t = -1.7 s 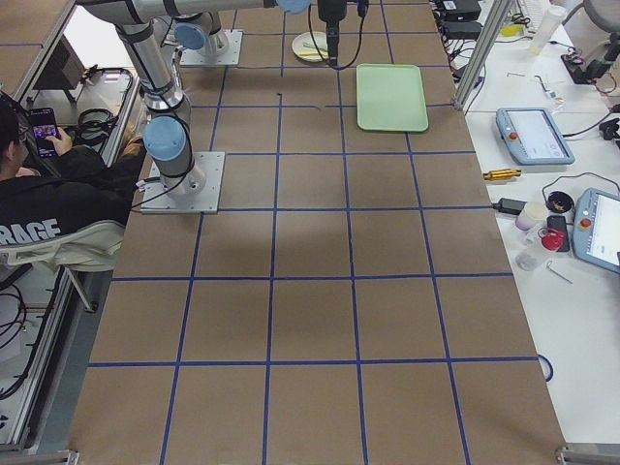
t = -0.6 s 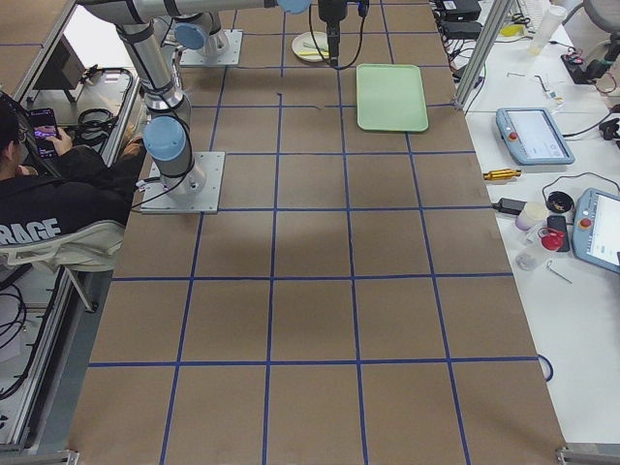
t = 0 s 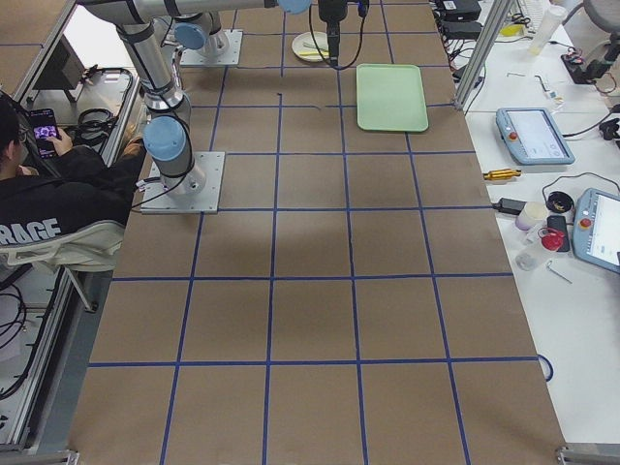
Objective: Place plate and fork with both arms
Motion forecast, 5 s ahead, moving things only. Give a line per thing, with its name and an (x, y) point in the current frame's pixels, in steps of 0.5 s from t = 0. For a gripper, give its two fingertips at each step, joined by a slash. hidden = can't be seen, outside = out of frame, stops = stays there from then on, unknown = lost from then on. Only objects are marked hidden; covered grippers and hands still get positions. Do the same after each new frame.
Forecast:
robot's left gripper: outside/(323, 1) outside/(323, 2) outside/(323, 2) outside/(323, 2) outside/(323, 2) outside/(323, 8) (318, 9)/(317, 20) (309, 22)/(309, 31) (310, 32)/(310, 41) (311, 37)/(312, 40) (323, 35)/(323, 35)

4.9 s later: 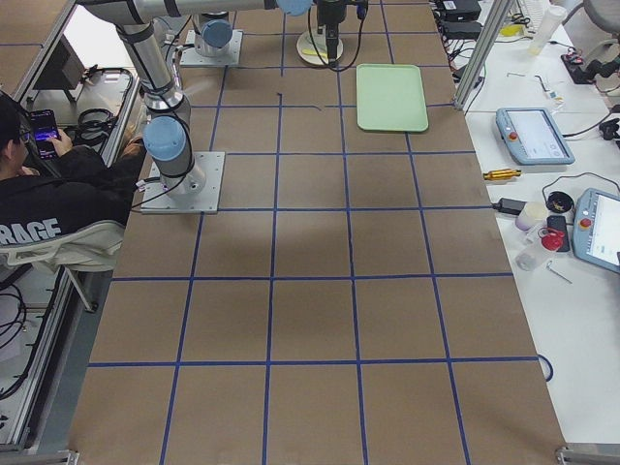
white round plate: (320, 47) (348, 57) (372, 69) (384, 86) (387, 90) stops
yellow plastic fork: (320, 54) (348, 64) (373, 76) (385, 94) (388, 97) stops
pale green spoon: (321, 46) (349, 55) (372, 67) (384, 84) stops
robot's left gripper: (319, 35)/(319, 36) (342, 40)/(342, 40) (369, 60)/(369, 61) (377, 77)/(378, 77) (380, 76)/(381, 77) (366, 39)/(372, 47) (330, 10)/(335, 20) outside stops
robot's right gripper: (333, 50)/(333, 67) (333, 50)/(333, 67) (333, 50)/(333, 67) (333, 50)/(333, 67) (333, 50)/(333, 68) (333, 50)/(333, 67) (333, 50)/(333, 67) (333, 50)/(333, 67) (334, 50)/(334, 68) (335, 49)/(339, 66) (374, 57)/(377, 72)

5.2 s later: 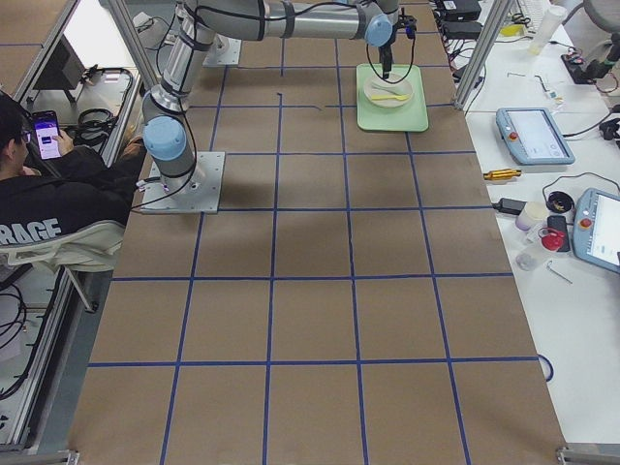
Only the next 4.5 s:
yellow plastic fork: (389, 98) (389, 98) (389, 98) (389, 98) (389, 98) (393, 103) (394, 111) (393, 120) stops
robot's right gripper: (382, 65)/(385, 80) (381, 83)/(384, 97) (378, 90)/(380, 102) (377, 96)/(378, 102) (378, 96)/(379, 100) (384, 97)/(385, 101) (382, 117)/(383, 121) (379, 101)/(382, 112) (360, 62)/(363, 79) (350, 41)/(353, 59)

